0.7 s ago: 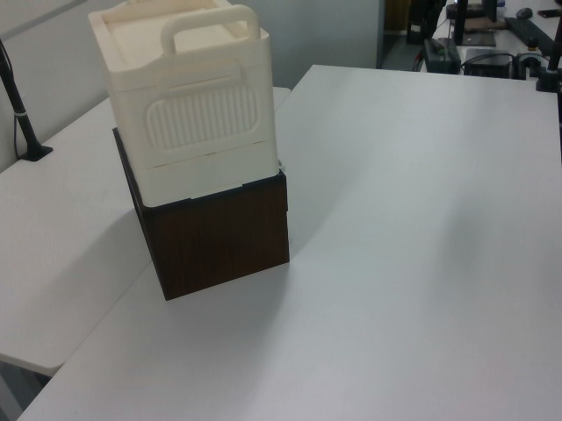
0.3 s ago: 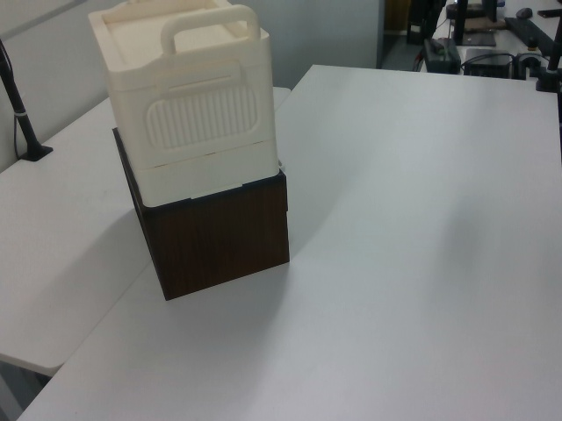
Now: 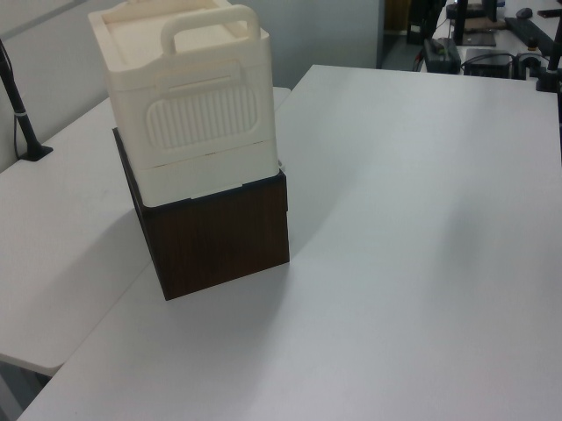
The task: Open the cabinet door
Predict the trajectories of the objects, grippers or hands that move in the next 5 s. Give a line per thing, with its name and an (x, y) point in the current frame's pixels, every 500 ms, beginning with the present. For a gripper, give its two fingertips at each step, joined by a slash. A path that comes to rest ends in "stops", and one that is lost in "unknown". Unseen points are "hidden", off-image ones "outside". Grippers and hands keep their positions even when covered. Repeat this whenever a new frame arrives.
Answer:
gripper: (429, 34)/(415, 46) (429, 34)/(415, 47) (420, 38)/(417, 52) (384, 30)/(388, 45) (328, 42)/(329, 48) (302, 53)/(305, 60) (287, 56)/(290, 62) (273, 70)/(275, 76) (267, 79)/(268, 84) stops

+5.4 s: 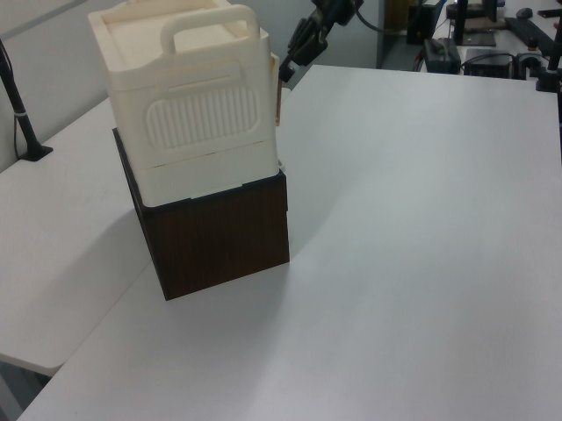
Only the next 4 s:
cream plastic cabinet door: (260, 76) (269, 75) (280, 68) (290, 56) (289, 48) (284, 43) stops
gripper: (278, 80)/(279, 82) (298, 72)/(299, 74) (318, 62)/(319, 64) (346, 37)/(344, 44) (375, 15)/(368, 24) (392, 8)/(384, 16) (426, 8)/(420, 14) (441, 18)/(432, 26) (433, 30)/(427, 44)

